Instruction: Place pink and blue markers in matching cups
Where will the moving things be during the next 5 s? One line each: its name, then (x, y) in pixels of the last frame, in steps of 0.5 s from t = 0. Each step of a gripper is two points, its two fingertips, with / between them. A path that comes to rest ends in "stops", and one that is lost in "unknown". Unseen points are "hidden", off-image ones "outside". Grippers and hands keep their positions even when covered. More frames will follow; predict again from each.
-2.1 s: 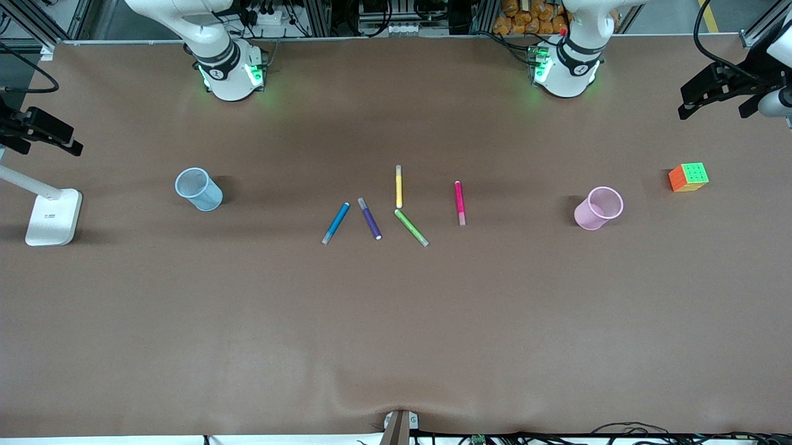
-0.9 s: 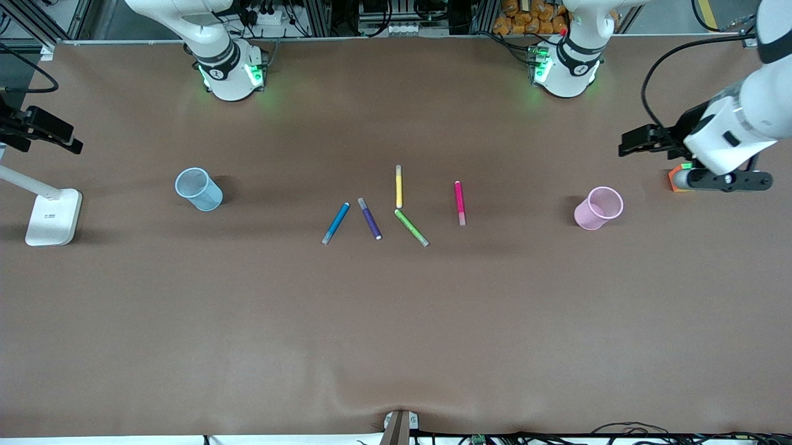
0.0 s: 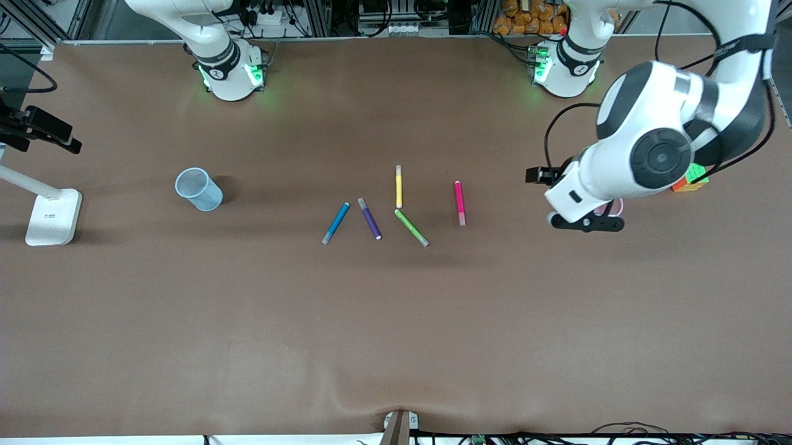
pink marker: (460, 203) (460, 203) (460, 203) (460, 203) (460, 203) (460, 203) (460, 203) (460, 203) (461, 206) (478, 214) (524, 218)
robot's left gripper: (537, 181)/(579, 183) (512, 189)/(552, 189) (478, 199)/(513, 197) (463, 210)/(493, 208) (460, 212)/(482, 210) (455, 211)/(471, 210) (453, 210)/(467, 209) (455, 210)/(465, 209) (458, 210)/(463, 210) (473, 217)/(479, 216) (527, 226)/(534, 224)
robot's right gripper: (30, 147)/(78, 149) (30, 147)/(78, 149) (30, 147)/(78, 149) (29, 147)/(77, 149) (28, 147)/(76, 149) (25, 147)/(72, 149) (33, 154)/(80, 156) (61, 177)/(105, 180) (87, 201)/(128, 204) (151, 223)/(187, 233) (238, 230)/(270, 244)

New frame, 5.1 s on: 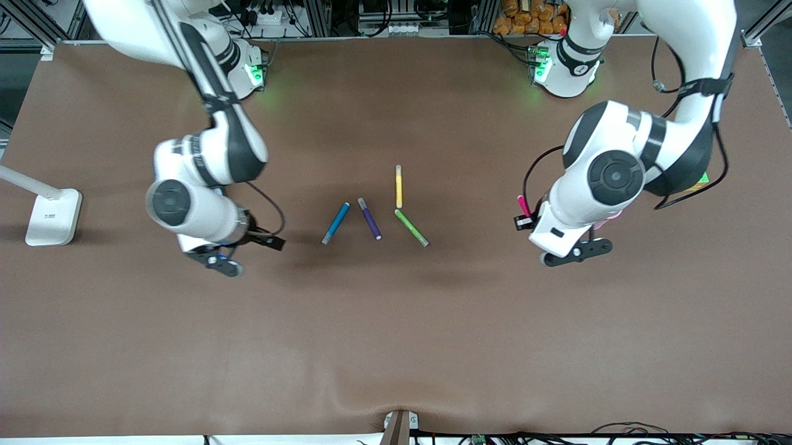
pink marker: (530, 219) (571, 219) (605, 212) (618, 205) (621, 209) (625, 214) (625, 213) (618, 213) stops
blue marker: (335, 224) (335, 224) (335, 224) (335, 224) (335, 224) (297, 219) (232, 203) (189, 190) (180, 185) (189, 186) (194, 188)
robot's left gripper: (533, 226)/(540, 225) (571, 228)/(578, 226) (612, 222)/(619, 219) (624, 209)/(632, 206) (625, 215)/(633, 212) (630, 221)/(638, 219) (628, 218)/(635, 215) (623, 214)/(630, 211) (616, 217)/(622, 215) stops
robot's right gripper: (248, 229)/(279, 244) (305, 229)/(325, 240) (314, 232)/(327, 239) (320, 230)/(332, 236) (328, 233)/(333, 236) (302, 233)/(308, 234) (226, 220)/(232, 218) (181, 200)/(186, 196) (188, 195)/(190, 189) (200, 194)/(201, 188) (200, 197)/(201, 191)

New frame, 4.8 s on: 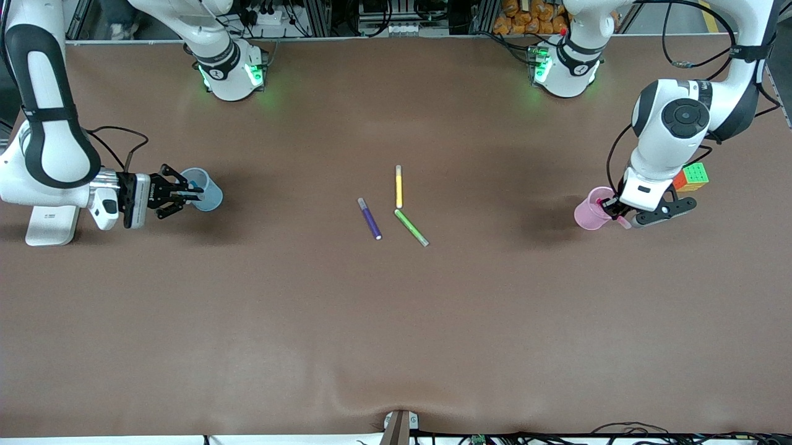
robot's left gripper: (617, 218)/(623, 216) (615, 218)/(621, 216) (612, 218)/(623, 215) (612, 226)/(643, 215) (632, 218)/(674, 204) (641, 191)/(688, 183) (671, 164)/(726, 160) (688, 154)/(744, 150) (685, 131)/(741, 127) (674, 133)/(727, 131) (678, 136)/(730, 133)
robot's right gripper: (202, 197)/(203, 191) (193, 202)/(196, 187) (172, 212)/(179, 180) (98, 209)/(122, 188) (47, 206)/(90, 190) (8, 186)/(63, 183) (14, 160)/(65, 159) outside/(51, 148) outside/(46, 144) outside/(45, 138) (0, 148)/(58, 145)

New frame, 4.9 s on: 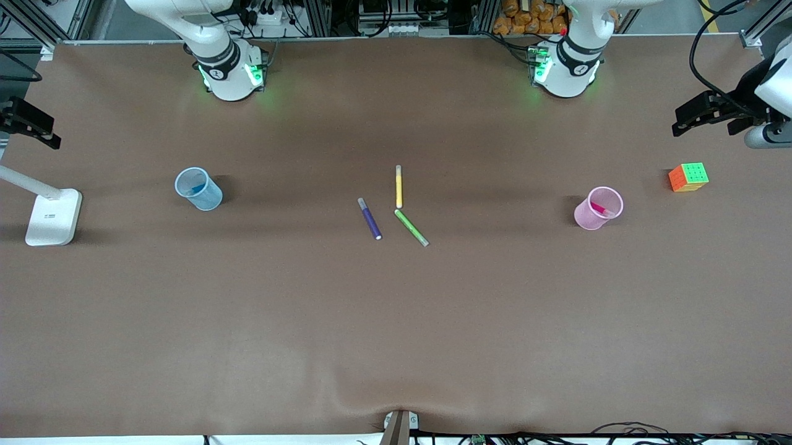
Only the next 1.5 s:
robot's right gripper: outside/(56, 144) (16, 146)/(71, 146) stops

